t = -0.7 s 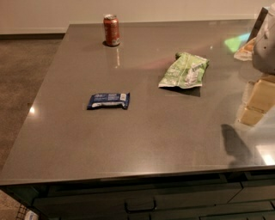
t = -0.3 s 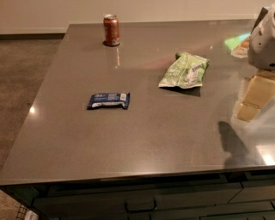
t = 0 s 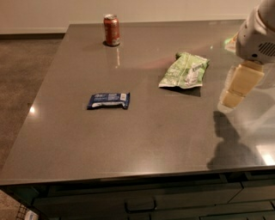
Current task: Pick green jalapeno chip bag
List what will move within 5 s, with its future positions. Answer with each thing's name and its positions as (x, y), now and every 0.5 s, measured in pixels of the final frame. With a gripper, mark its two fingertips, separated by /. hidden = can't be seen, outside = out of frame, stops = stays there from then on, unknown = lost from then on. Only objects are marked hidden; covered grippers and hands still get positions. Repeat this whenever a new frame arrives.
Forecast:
robot gripper: (223, 111)/(226, 48) (209, 93)/(225, 45) (193, 79)/(226, 45) (186, 69)/(229, 47) (180, 67)/(226, 52) (175, 69)/(220, 58) (171, 72)/(215, 64) (168, 76)/(211, 69) (168, 78)/(205, 71) (171, 78)/(196, 72) (175, 77)/(191, 71)

